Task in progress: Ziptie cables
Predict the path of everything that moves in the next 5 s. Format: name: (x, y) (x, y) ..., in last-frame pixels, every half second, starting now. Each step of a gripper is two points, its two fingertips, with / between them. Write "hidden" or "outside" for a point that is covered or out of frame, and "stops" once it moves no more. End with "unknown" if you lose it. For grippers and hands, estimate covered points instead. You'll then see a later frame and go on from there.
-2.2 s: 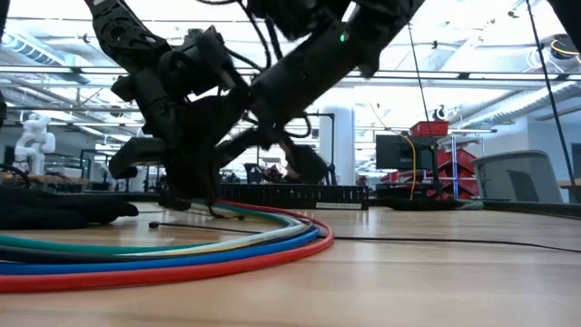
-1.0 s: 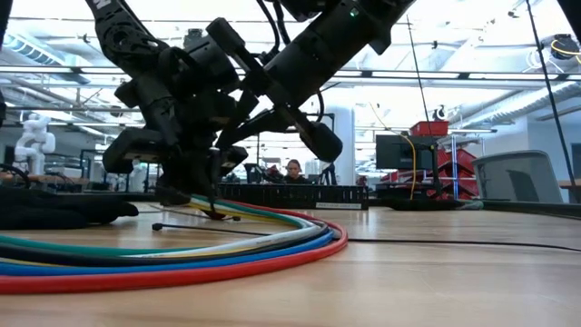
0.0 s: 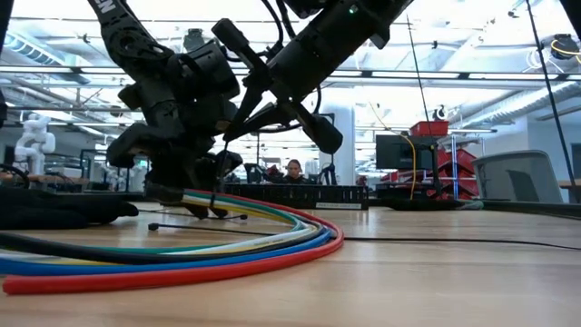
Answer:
black zip tie 3: (179, 213) (184, 213) (187, 213) (188, 213) (188, 213) (188, 213) (190, 213) (191, 213) (200, 213) stops
robot's left gripper: (215, 234)/(197, 235) (221, 221)/(208, 223) (236, 209)/(226, 215) (223, 202)/(213, 205) (232, 193)/(222, 194) (239, 189)/(228, 191) (234, 194)/(221, 196) (234, 193)/(221, 195) (237, 188)/(225, 188) (239, 187)/(232, 187) (244, 189)/(238, 187)
robot's right gripper: (227, 136)/(227, 136) (231, 137)/(231, 137) (231, 138)/(231, 138) (231, 140)/(231, 140) (231, 140)/(231, 140) (232, 136)/(232, 136) (233, 137)/(233, 137) (235, 139)/(235, 139) (236, 139)/(236, 139) stops

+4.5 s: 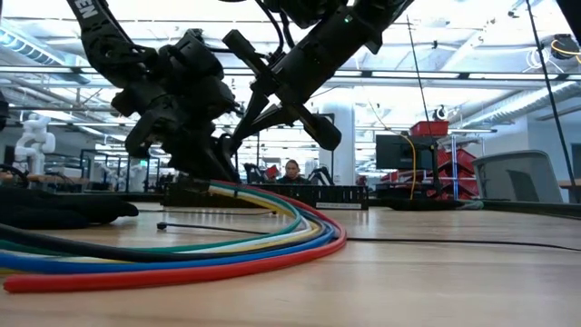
multicolored cable bundle: (192, 243) (195, 237) (193, 235) (191, 236) (188, 241) (187, 240) (186, 238) (187, 232) stops
black zip tie 1: (258, 133) (260, 135) (258, 132) (259, 134) (274, 134) (275, 130) (272, 125) (268, 122) (265, 119) (268, 120) (272, 124)
black zip tie 2: (371, 240) (371, 239) (372, 240) (372, 239) (374, 239) (377, 239) (381, 238) (384, 238) (374, 236) stops
robot's left gripper: (239, 187)/(232, 187) (244, 189)/(238, 187) (252, 198)/(247, 194) (254, 194)/(250, 190) (244, 190)/(241, 185) (247, 185)/(243, 181) (254, 186)/(249, 184) (258, 186)/(254, 184) (262, 166)/(257, 164) (257, 173)/(252, 171) (250, 161)/(244, 159)
robot's right gripper: (237, 140)/(237, 140) (239, 142)/(239, 142) (236, 137)/(236, 137) (235, 137)/(235, 137) (255, 142)/(255, 142) (257, 141)/(257, 141) (251, 135)/(251, 135) (242, 129)/(242, 129) (243, 132)/(243, 132) (243, 132)/(243, 132) (250, 140)/(250, 140)

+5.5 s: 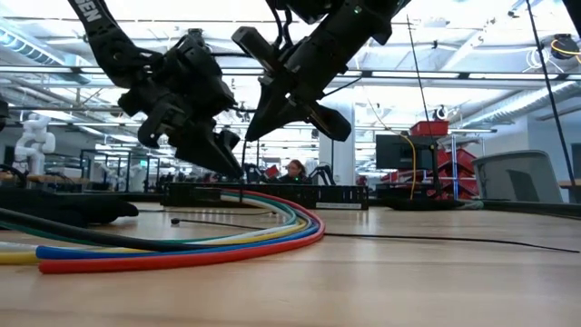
multicolored cable bundle: (184, 233) (183, 230) (180, 227) (173, 222) (178, 225) (180, 224) (181, 224) (184, 225) (187, 225) (189, 225) (187, 233)
black zip tie 1: (272, 125) (262, 116) (253, 103) (248, 81) (247, 82) (244, 80) (242, 77) (243, 78) (239, 76) (226, 71) (238, 79)
black zip tie 2: (374, 236) (373, 236) (371, 235) (344, 234) (347, 234) (351, 235) (355, 235) (358, 235) (362, 236) (363, 236) (353, 236)
robot's left gripper: (240, 175)/(234, 174) (240, 177)/(233, 177) (224, 170)/(215, 169) (183, 141)/(168, 137) (197, 161)/(182, 160) (207, 154)/(193, 153) (207, 158)/(193, 158) (202, 162)/(193, 162) (208, 159)/(208, 159) (194, 171)/(194, 171) (196, 171)/(196, 171)
robot's right gripper: (249, 140)/(249, 140) (240, 131)/(240, 131) (226, 117)/(226, 117) (216, 98)/(216, 98) (215, 98)/(215, 98) (209, 91)/(209, 91) (209, 90)/(209, 90) (209, 90)/(209, 90) (208, 90)/(208, 90) (192, 67)/(192, 67) (191, 65)/(191, 65)

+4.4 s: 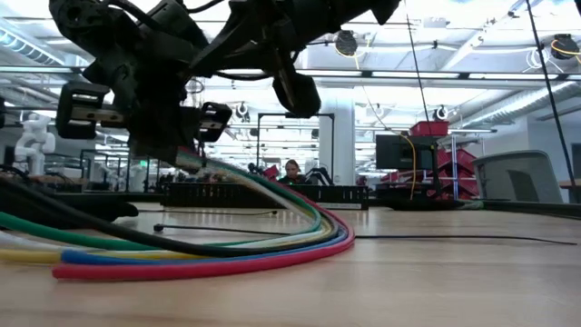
multicolored cable bundle: (189, 223) (188, 231) (186, 239) (189, 242) (194, 244) (198, 245) (202, 246) (206, 246) (210, 246) stops
black zip tie 1: (223, 70) (235, 77) (247, 85) (252, 88) (255, 89) (258, 91) (257, 91) (255, 92) (254, 93) (240, 85) (226, 77)
black zip tie 2: (365, 236) (355, 236) (345, 235) (347, 236) (351, 237) (356, 238) (359, 238) (363, 239) (366, 239) stops
robot's left gripper: (194, 170)/(194, 170) (195, 171)/(195, 171) (195, 192)/(187, 193) (213, 162)/(193, 162) (213, 171)/(196, 173) (214, 167)/(197, 169) (217, 169)/(199, 170) (216, 188)/(198, 190) (213, 187)/(206, 188) (213, 188)/(212, 189) (209, 191)/(209, 191)
robot's right gripper: (196, 74)/(196, 74) (190, 61)/(190, 61) (211, 93)/(211, 93) (232, 115)/(232, 115) (227, 111)/(227, 111) (227, 110)/(227, 110) (222, 106)/(222, 106) (221, 106)/(221, 106) (220, 104)/(220, 104) (216, 100)/(216, 100) (201, 80)/(201, 80)

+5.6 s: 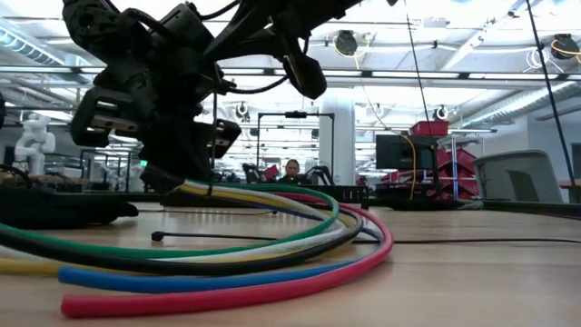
black zip tie 1: (220, 65) (227, 74) (257, 75) (267, 87) (277, 99) (289, 110) (295, 112) (299, 112) (303, 113) (302, 109) (300, 105)
robot's right gripper: (209, 58)/(209, 58) (225, 79)/(225, 80) (243, 103)/(265, 124) (231, 148)/(258, 170) (219, 171)/(245, 188) (221, 171)/(228, 176) (222, 173)/(235, 183) (223, 174)/(238, 186) (219, 187)/(232, 197) (227, 192)/(239, 200) (235, 198)/(235, 199)

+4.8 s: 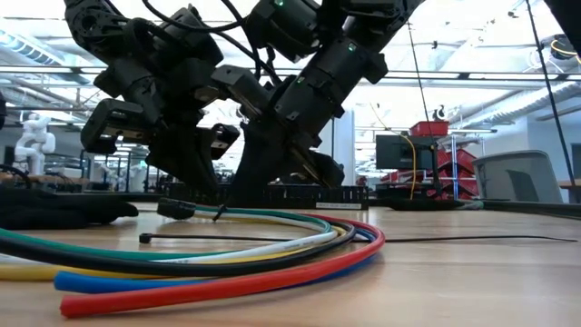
multicolored cable bundle: (213, 259) (214, 259) (216, 256) (275, 265) (317, 271) (333, 273) (346, 277) (346, 276) (346, 266) (356, 264) (359, 265)
black zip tie 1: (300, 106) (299, 104) (289, 102) (320, 97) (340, 93) (343, 98) (352, 114) (347, 115) (338, 102) (337, 107) (340, 103)
black zip tie 2: (360, 241) (360, 241) (355, 242) (366, 250) (366, 256) (367, 258) (388, 260) (387, 259) (377, 258) (379, 258) (382, 259)
robot's left gripper: (213, 192)/(213, 192) (230, 192)/(230, 192) (231, 211)/(214, 215) (188, 180)/(150, 173) (205, 207)/(166, 202) (201, 179)/(178, 173) (218, 194)/(196, 191) (190, 225)/(169, 219) (227, 206)/(209, 202) (228, 188)/(211, 186) (213, 179)/(192, 176)
robot's right gripper: (235, 198)/(236, 198) (231, 197)/(231, 197) (220, 189)/(220, 189) (229, 196)/(229, 196) (207, 175)/(207, 175) (228, 195)/(228, 195) (233, 200)/(233, 200) (227, 214)/(227, 214) (216, 178)/(216, 178) (225, 186)/(225, 186) (224, 186)/(224, 186)

